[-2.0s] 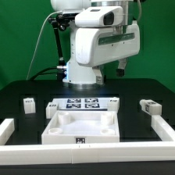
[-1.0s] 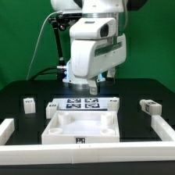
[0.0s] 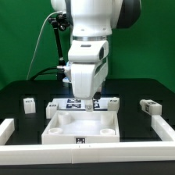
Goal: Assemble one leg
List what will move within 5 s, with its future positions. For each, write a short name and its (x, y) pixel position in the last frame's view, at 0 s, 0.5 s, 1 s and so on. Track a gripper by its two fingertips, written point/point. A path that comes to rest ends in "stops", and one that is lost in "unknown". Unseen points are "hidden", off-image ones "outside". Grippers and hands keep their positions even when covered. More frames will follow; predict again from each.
white square tabletop: (83, 128) (83, 128) (83, 128) (80, 130) (81, 130) (87, 131) (92, 131) (118, 130) (126, 131) stops
gripper: (90, 110)/(96, 100) (86, 123)/(90, 112) (86, 124)/(90, 114) (88, 120)/(88, 118) (88, 120)/(88, 119) (89, 120)/(89, 119) (91, 120)/(91, 119) (112, 120)/(111, 119) (122, 120)/(122, 119) (122, 121)/(122, 119) (123, 125)/(120, 115)

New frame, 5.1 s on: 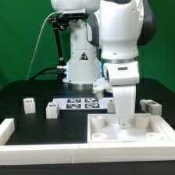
gripper: (123, 125)/(120, 115) (123, 123)/(120, 112) (132, 106)/(133, 98) (127, 106)/(139, 99) (136, 104)/(157, 100) (138, 103)/(159, 98) (141, 101)/(161, 97) (138, 104)/(158, 100) (140, 107)/(159, 104) (145, 106)/(154, 105) (145, 106)/(154, 104)

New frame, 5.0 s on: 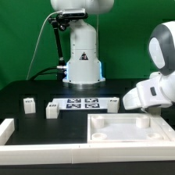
white table leg with tags: (150, 107) (146, 91) (148, 88) (152, 84) (151, 86) (149, 87) (156, 97) (160, 104) (160, 110) (158, 114) (157, 120)
gripper: (145, 106)/(154, 104) (140, 89)/(150, 87) (143, 91)/(152, 89) (146, 83)/(156, 81) (144, 89)/(154, 87) (141, 87)/(152, 86) (148, 98)/(159, 96) (151, 102)/(162, 100) (154, 110)/(165, 108) (149, 115)/(160, 113) (148, 122)/(159, 119)

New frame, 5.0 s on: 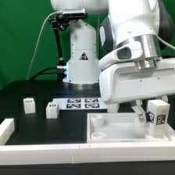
gripper: (148, 122)/(159, 119) (144, 122)/(161, 119) (140, 123)/(165, 118) (144, 112)/(169, 108) (147, 115)/(171, 108) (149, 116)/(173, 107) (149, 116)/(173, 107) (147, 118)/(173, 110) (154, 117)/(166, 113) (155, 117)/(167, 114) (149, 117)/(165, 117)

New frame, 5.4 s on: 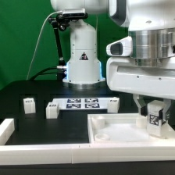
gripper: (147, 116)/(161, 119) (147, 115)/(156, 120) (147, 113)/(159, 122) (143, 113)/(168, 121) (143, 115)/outside (142, 118)/outside (145, 119)/(173, 116) (151, 118)/(166, 117) (149, 118)/(163, 119) (149, 116)/(158, 120) (153, 116)/(157, 120)

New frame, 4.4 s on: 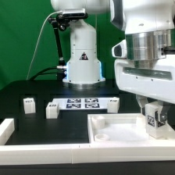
gripper: (149, 116)/(159, 120) (152, 116)/(157, 120) (154, 116)/(157, 121) (147, 114)/(165, 123) (141, 116)/(171, 120) (141, 118)/(173, 117) (144, 119)/(166, 117) (148, 118)/(163, 118) (148, 118)/(162, 120) (151, 117)/(158, 121) (154, 117)/(154, 121)

